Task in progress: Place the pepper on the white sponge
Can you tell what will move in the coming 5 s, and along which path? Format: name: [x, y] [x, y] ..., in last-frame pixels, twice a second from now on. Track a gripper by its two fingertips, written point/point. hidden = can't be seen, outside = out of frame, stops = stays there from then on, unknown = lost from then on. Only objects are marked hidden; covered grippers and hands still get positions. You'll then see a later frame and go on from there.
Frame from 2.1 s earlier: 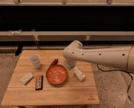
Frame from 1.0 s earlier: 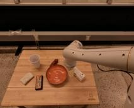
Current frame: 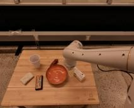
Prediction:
dark red pepper: [54, 63] [54, 63] [54, 63] [54, 63] [54, 63] [54, 63] [54, 63] [54, 62] [54, 59] [51, 65] [47, 72]
robot's right gripper: [70, 77]/[63, 64] [69, 71]/[61, 60] [66, 63]/[56, 53] [63, 61]/[53, 54] [59, 63]/[49, 57] [58, 65]/[48, 60] [54, 65]/[50, 64] [54, 62]/[53, 62] [55, 59]/[54, 58] [53, 60]/[52, 60] [47, 69]/[47, 69]

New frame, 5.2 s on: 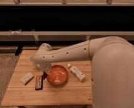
dark red pepper: [45, 75] [39, 81] [34, 82] [31, 81] [28, 81] [27, 81] stops
robot's right gripper: [45, 73]/[44, 73] [39, 81]/[38, 81] [34, 81]/[33, 80] [30, 79]/[29, 79] [27, 79]/[27, 79] [26, 79]/[25, 79] stops

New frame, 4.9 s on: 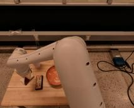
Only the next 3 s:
dark red pepper: [27, 81] [26, 81] [26, 80] [25, 80] [24, 80] stops
robot's right gripper: [26, 79]/[25, 79] [25, 79]/[24, 79] [24, 79]/[23, 79] [24, 79]/[23, 79] [27, 79]/[17, 79] [29, 79]/[14, 80] [30, 78]/[14, 79]

